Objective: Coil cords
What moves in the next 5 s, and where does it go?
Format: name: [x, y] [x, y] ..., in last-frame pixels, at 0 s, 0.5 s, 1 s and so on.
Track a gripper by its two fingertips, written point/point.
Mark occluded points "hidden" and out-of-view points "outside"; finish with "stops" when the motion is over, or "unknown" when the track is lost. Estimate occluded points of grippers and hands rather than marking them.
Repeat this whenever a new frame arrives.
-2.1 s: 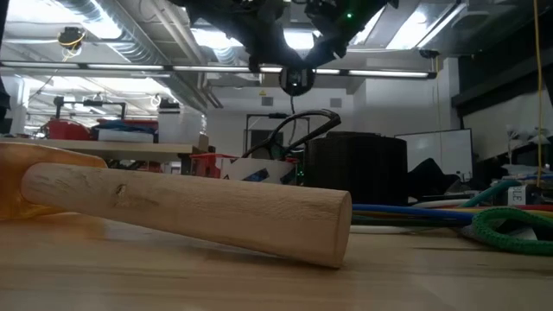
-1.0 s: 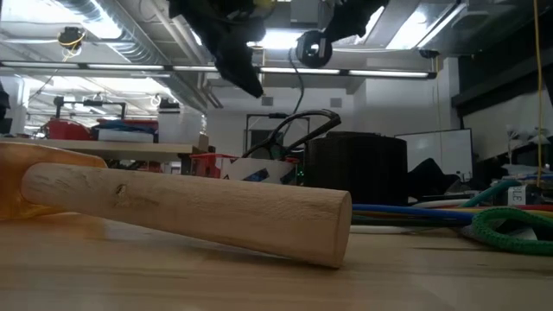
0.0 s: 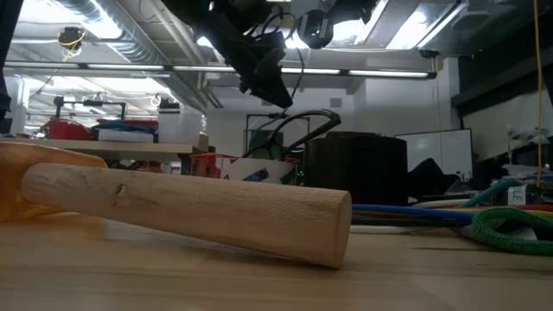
round black cord spool: [315, 30] [313, 23] [314, 28] [311, 20] [312, 21] [322, 31] [333, 35] [325, 22] [307, 3] [294, 18] [279, 33]
thin dark green cord: [296, 89] [291, 84] [290, 83] [288, 85] [280, 86] [273, 86] [274, 62] [269, 57] [257, 69] [259, 82] [269, 90]
robot's left gripper: [285, 106]/[289, 104] [285, 106]/[289, 104] [286, 105]/[287, 105] [300, 92]/[300, 92] [291, 86]/[291, 86] [285, 87]/[285, 87] [282, 62]/[282, 62] [282, 47]/[282, 47] [262, 76]/[262, 76] [276, 66]/[276, 66] [289, 79]/[289, 79]
robot's right gripper: [321, 25]/[321, 25] [318, 20]/[318, 20] [320, 23]/[320, 23] [315, 11]/[315, 11] [316, 13]/[316, 13] [328, 28]/[328, 28] [339, 36]/[339, 36] [339, 23]/[339, 23] outside [306, 2]/[307, 2] [281, 23]/[281, 23]

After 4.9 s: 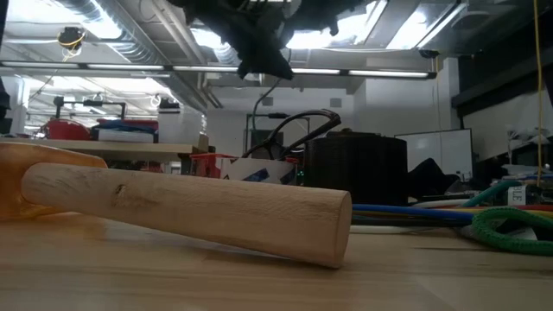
round black cord spool: [278, 30] [281, 43] [296, 67] [301, 60] [311, 32] [316, 16] [314, 14] [312, 11] [308, 5] [287, 3] [276, 28]
thin dark green cord: [268, 92] [271, 86] [264, 90] [251, 84] [263, 77] [269, 65] [269, 60] [269, 57] [270, 56] [279, 54] [290, 66]
robot's left gripper: [291, 76]/[291, 76] [293, 69]/[293, 69] [289, 53]/[289, 53] [276, 61]/[276, 61] [270, 69]/[271, 68] [270, 70]/[272, 67] [270, 70]/[271, 68] [268, 71]/[269, 71] [269, 71]/[269, 71] [280, 68]/[280, 68] [292, 64]/[292, 64]
robot's right gripper: [284, 26]/[284, 26] [287, 38]/[287, 38] [301, 62]/[301, 62] [305, 61]/[305, 61] [318, 26]/[318, 26] [322, 13]/[322, 13] [321, 12]/[321, 12] [318, 6]/[318, 6] outside outside [284, 29]/[284, 29]

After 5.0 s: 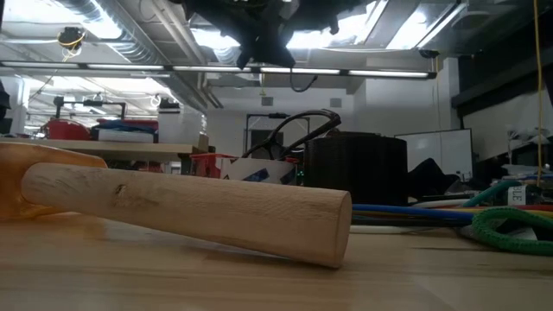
round black cord spool: [276, 28] [277, 47] [285, 66] [297, 78] [304, 84] [307, 71] [307, 44] [310, 23] [321, 20] [333, 18] [333, 18]
thin dark green cord: [290, 66] [293, 74] [299, 79] [301, 79] [292, 76] [287, 65] [283, 47] [284, 31] [298, 24] [312, 17] [315, 12]
robot's left gripper: [292, 64]/[292, 64] [292, 65]/[292, 65] [294, 62]/[294, 62] [292, 62]/[292, 62] [284, 73]/[284, 73] [281, 75]/[281, 75] [288, 66]/[289, 65] [284, 73]/[286, 69] [283, 73]/[285, 70] [286, 70]/[288, 66] outside
robot's right gripper: [284, 29]/[284, 29] [282, 44]/[282, 44] [290, 59]/[290, 59] [304, 76]/[304, 76] [311, 83]/[311, 83] [314, 66]/[314, 66] [304, 43]/[304, 43] [317, 18]/[317, 18] [339, 9]/[339, 9] [344, 13]/[344, 13] [344, 13]/[344, 13]

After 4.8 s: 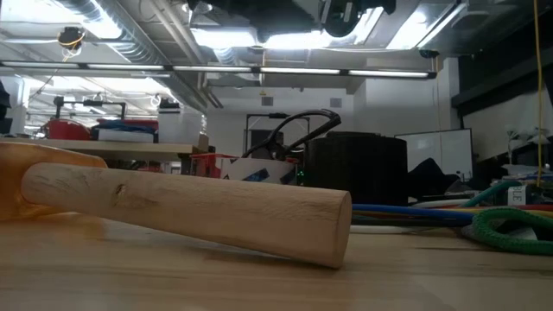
round black cord spool: [340, 16] [323, 21] [308, 22] [297, 15] [296, 13] [292, 15] [301, 29] [307, 20] [308, 13] [302, 5] [300, 1]
thin dark green cord: [321, 13] [307, 12] [294, 10] [288, 7] [286, 6] [283, 7] [288, 14] [294, 10] [295, 8] hidden hidden
robot's left gripper: [309, 30]/[311, 24] outside outside outside outside outside outside [292, 3]/[292, 3] [284, 24]/[284, 24] [287, 19]/[287, 19] [291, 11]/[291, 11]
robot's right gripper: [344, 13]/[344, 13] [337, 14]/[337, 14] [314, 20]/[314, 20] [304, 10]/[304, 10] [302, 9]/[302, 9] [298, 11]/[298, 11] [306, 25]/[306, 25] [313, 17]/[313, 17] [317, 8]/[317, 8] outside outside

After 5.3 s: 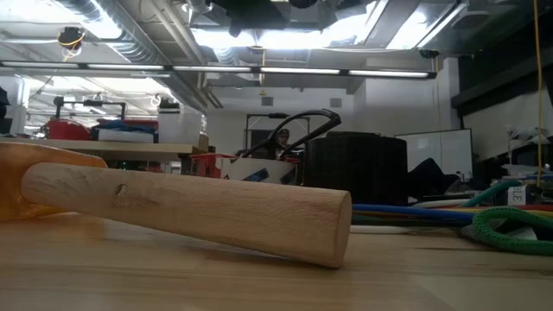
round black cord spool: [302, 1] [308, 15] [313, 29] [318, 42] [321, 58] [318, 59] [311, 52] [313, 55] [320, 61] [319, 59] [311, 49]
thin dark green cord: hidden hidden hidden [342, 39] [344, 50] [340, 52] [331, 47] [334, 49] [335, 50] [319, 47] [293, 53]
robot's left gripper: [285, 27]/[286, 24] [272, 47]/[273, 45] outside outside outside [319, 4]/outside [321, 5]/outside [323, 1]/[323, 0] [318, 5]/[318, 5] [292, 34]/[292, 34] [269, 65]/[269, 65]
robot's right gripper: outside outside [315, 4]/[315, 4] [317, 34]/[317, 34] [320, 55]/[320, 55] [316, 51]/[316, 51] [308, 42]/[308, 42] [311, 45]/[311, 45] [317, 52]/[317, 52] [316, 50]/[316, 50] [311, 43]/[311, 43]

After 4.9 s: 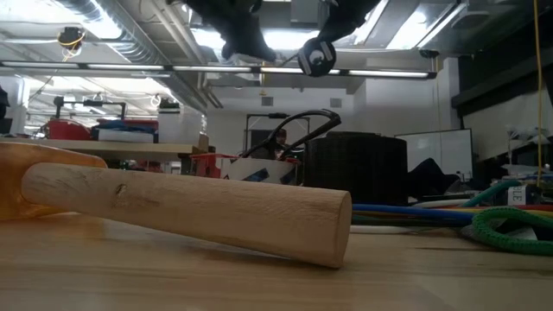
round black cord spool: [316, 57] [294, 22] [289, 1] [298, 2] [310, 18] [311, 18] [311, 17] [309, 15] [295, 10] [275, 2] [272, 0]
thin dark green cord: [296, 57] [282, 38] [278, 16] [270, 17] [278, 29] [276, 28] [275, 26] [273, 20] [271, 13] [270, 5] [270, 2]
robot's left gripper: [273, 59]/[273, 59] [273, 59]/[273, 59] [278, 54]/[279, 53] [260, 69]/[260, 69] [255, 21]/[255, 21] outside [295, 15]/[296, 10] [297, 10]/[297, 10] [284, 5]/[284, 5] outside outside
robot's right gripper: [314, 48]/[314, 48] [293, 12]/[293, 12] outside outside [308, 11]/[308, 11] [307, 10]/[307, 10] [307, 7]/[307, 7] [305, 4]/[305, 4] outside outside/[315, 3] [275, 36]/[276, 38]

